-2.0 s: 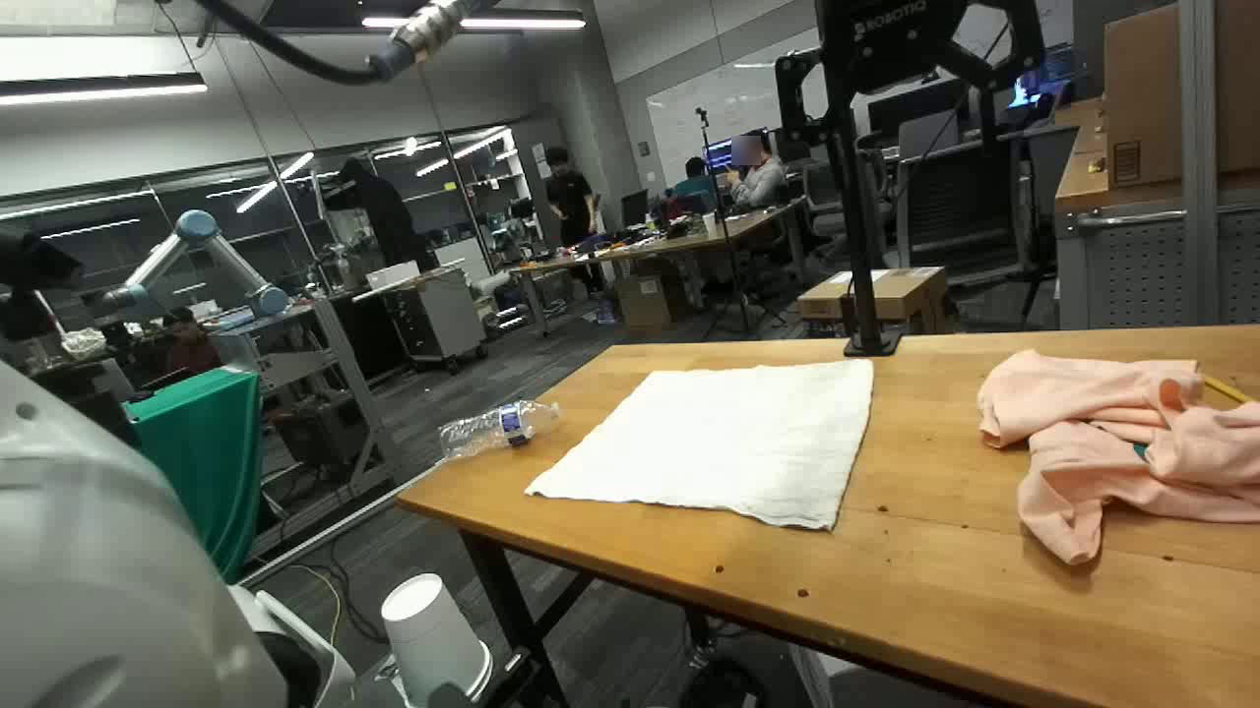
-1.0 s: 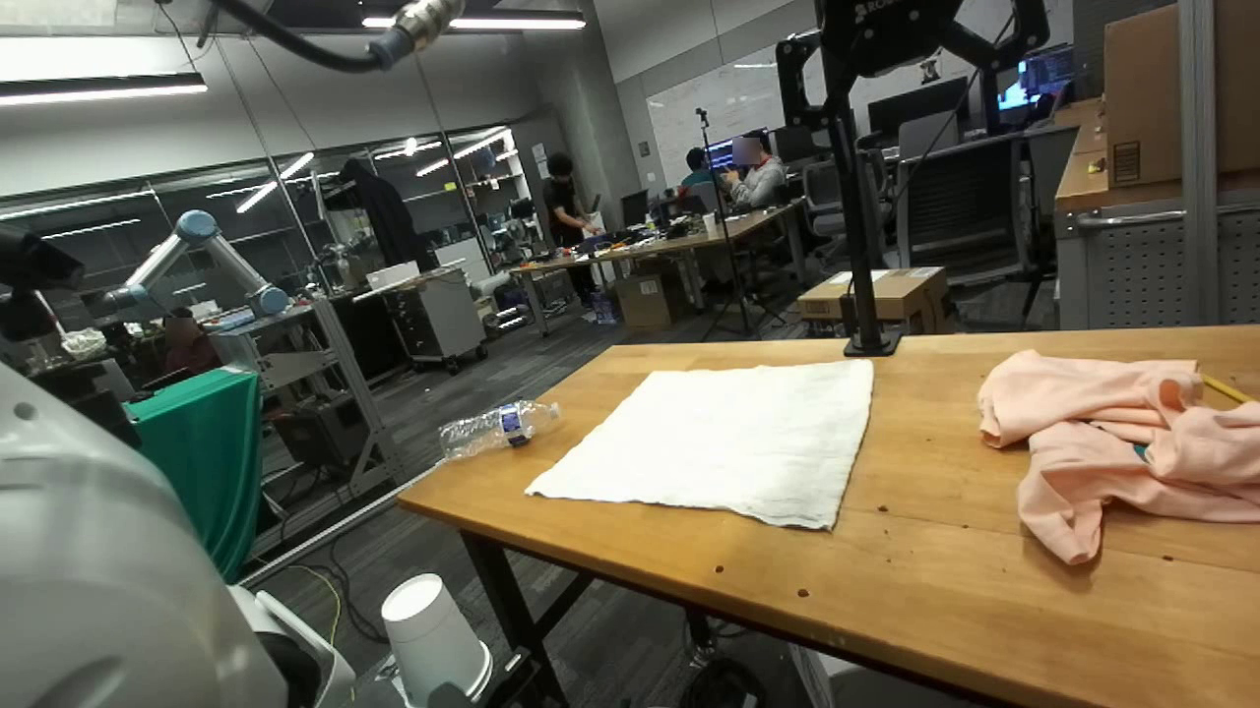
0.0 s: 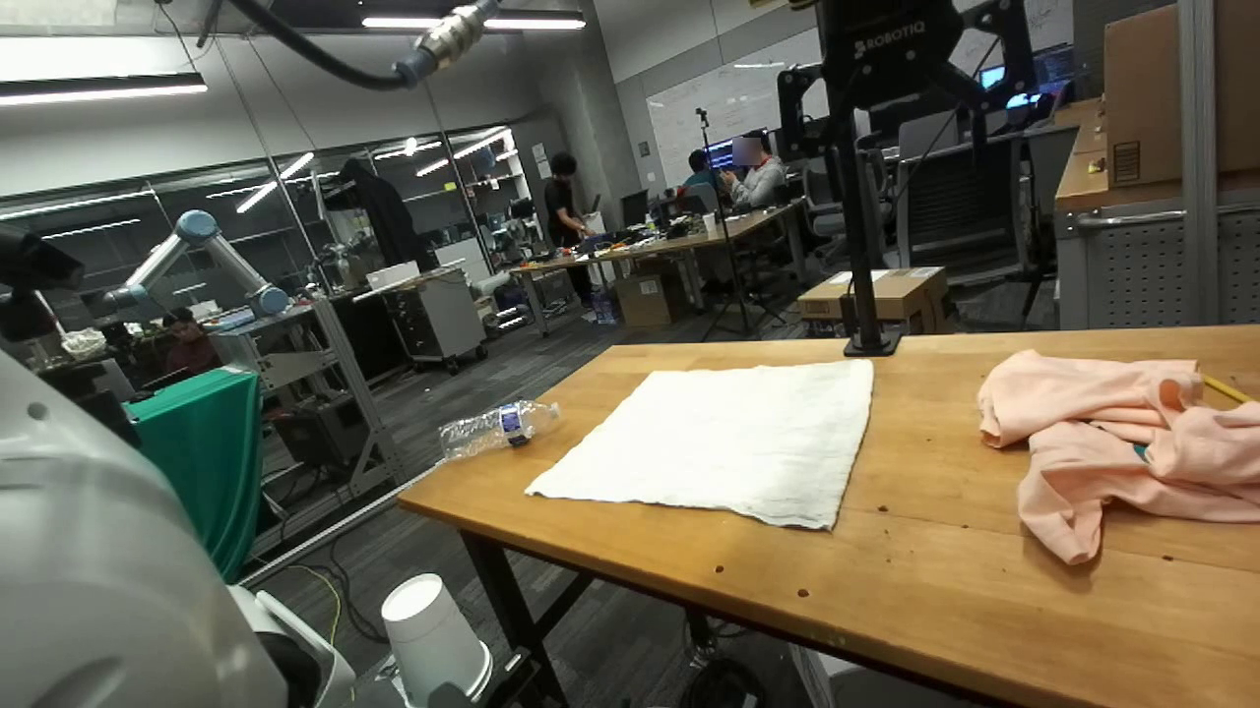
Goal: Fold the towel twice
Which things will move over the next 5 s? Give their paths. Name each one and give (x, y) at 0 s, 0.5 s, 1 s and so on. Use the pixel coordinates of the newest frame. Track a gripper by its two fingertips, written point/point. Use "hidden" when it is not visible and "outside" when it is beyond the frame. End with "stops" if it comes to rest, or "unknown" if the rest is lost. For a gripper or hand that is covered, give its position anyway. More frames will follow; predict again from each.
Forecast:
gripper: (981, 168)/(849, 198) (927, 203)/(817, 224) (844, 204)/(762, 229) (834, 193)/(763, 221) (858, 194)/(789, 218) (855, 224)/(790, 243) (849, 260)/(788, 274) (850, 293)/(792, 305) (879, 319)/(820, 332) (879, 345)/(821, 356) (880, 359)/(822, 370)

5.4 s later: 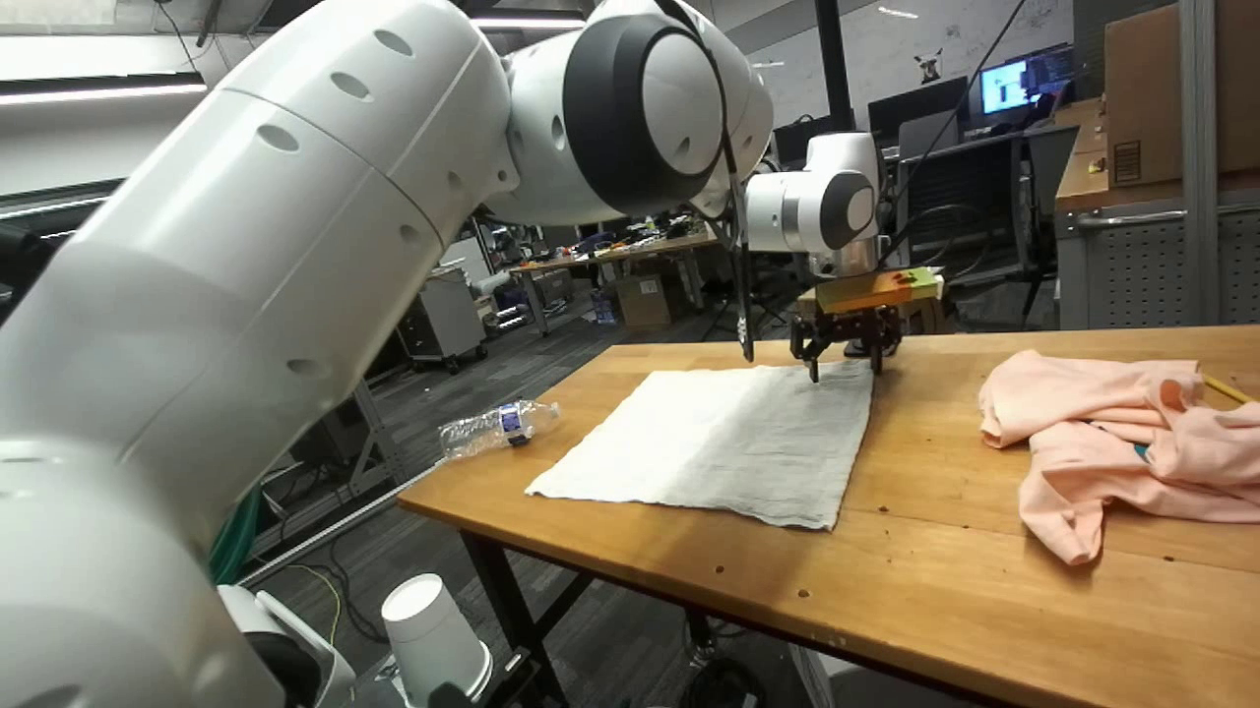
white towel: (721, 442) (721, 442) (721, 442) (723, 440) (724, 437) (732, 431) (721, 433) (696, 446) (677, 456) (669, 462) (658, 471)
gripper: (875, 371)/(818, 381) (873, 372)/(820, 382) (863, 375)/(842, 379) (844, 375)/(842, 376) (844, 349)/(841, 350) (831, 314)/(828, 315) (764, 311)/(762, 313) (684, 344)/(682, 345) (608, 373)/(606, 375) (575, 410)/(573, 411) (526, 435)/(524, 436)

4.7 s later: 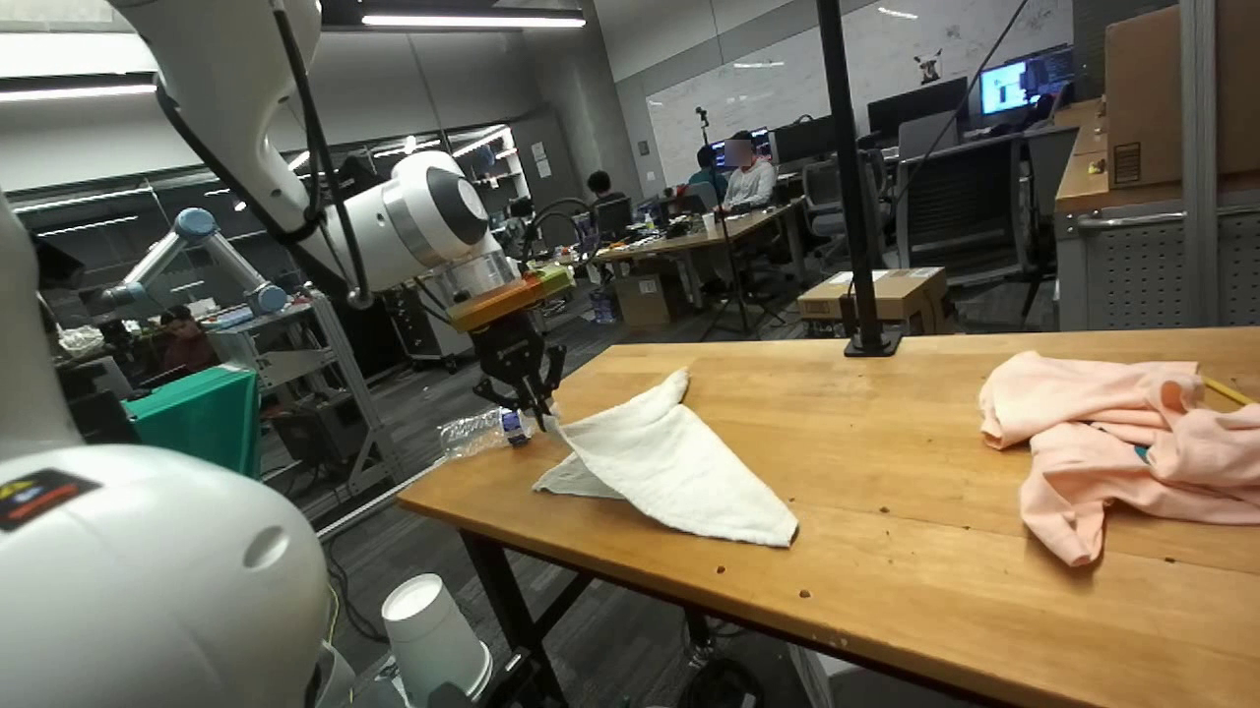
white towel: (665, 464) (652, 477) stops
gripper: (551, 425)/(548, 426) (521, 435)/(517, 437) (550, 416)/(514, 436) (625, 358)/(573, 390) (708, 341)/(648, 373) (757, 369)/(684, 397) (732, 424)/(651, 451) (738, 399)/(662, 434) (774, 415)/(691, 445) (786, 452)/(700, 477) (763, 457)/(680, 481)

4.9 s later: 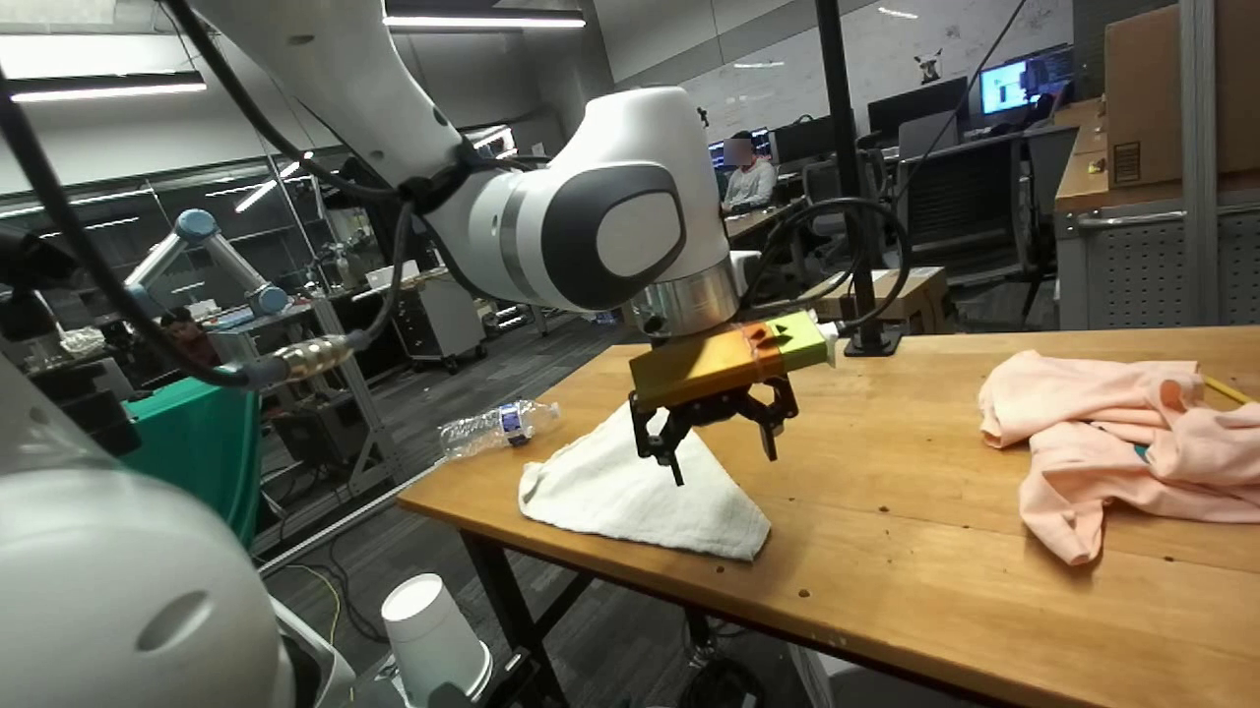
white towel: (646, 482) (646, 482) (646, 482) (646, 482) (646, 482) (649, 484) (642, 482) (636, 478) (631, 473) (624, 465) (623, 447)
gripper: (767, 454)/(683, 479) (753, 478)/(668, 497) (735, 511)/(649, 527) (719, 525)/(637, 544) (729, 510)/(656, 541) (748, 525)/(677, 560) (733, 542)/(698, 560) (720, 554)/(719, 555) (722, 538)/(721, 539) (694, 490)/(694, 490) (671, 410)/(671, 410)

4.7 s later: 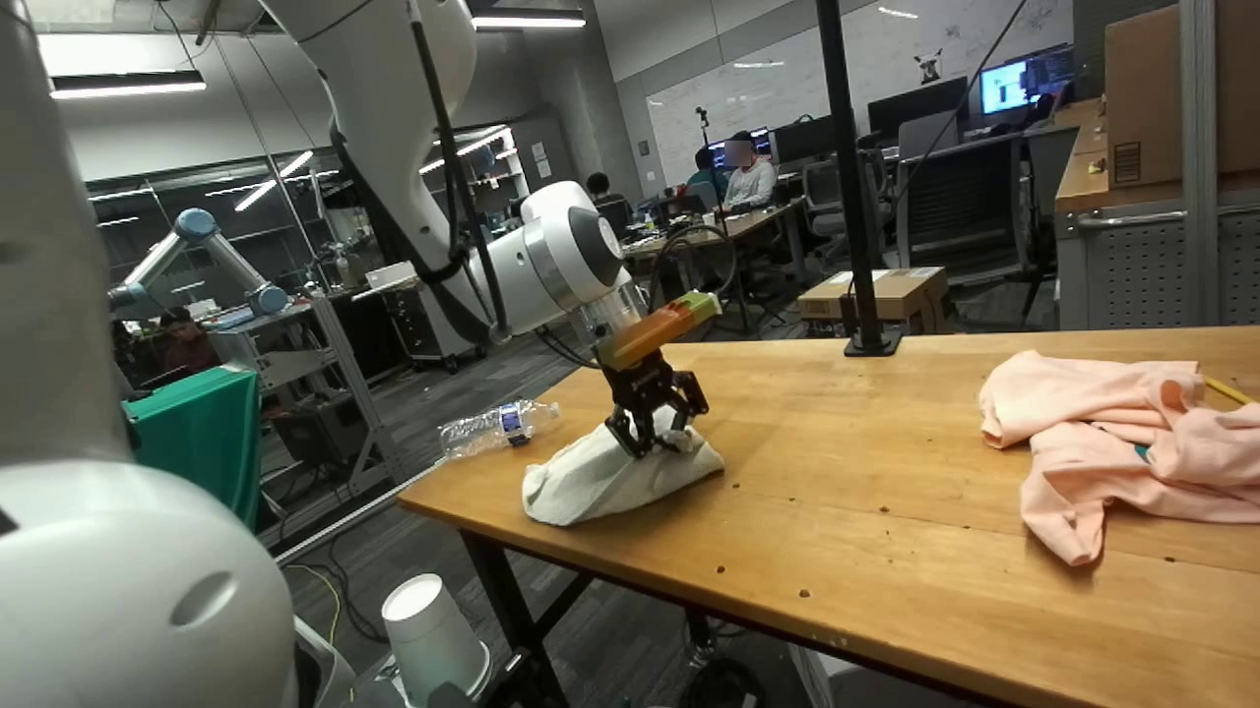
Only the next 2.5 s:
gripper: (679, 454)/(679, 455) (666, 382)/(666, 383) (653, 375)/(651, 376) (660, 385)/(641, 400) (697, 357)/(657, 384) (730, 320)/(685, 349)

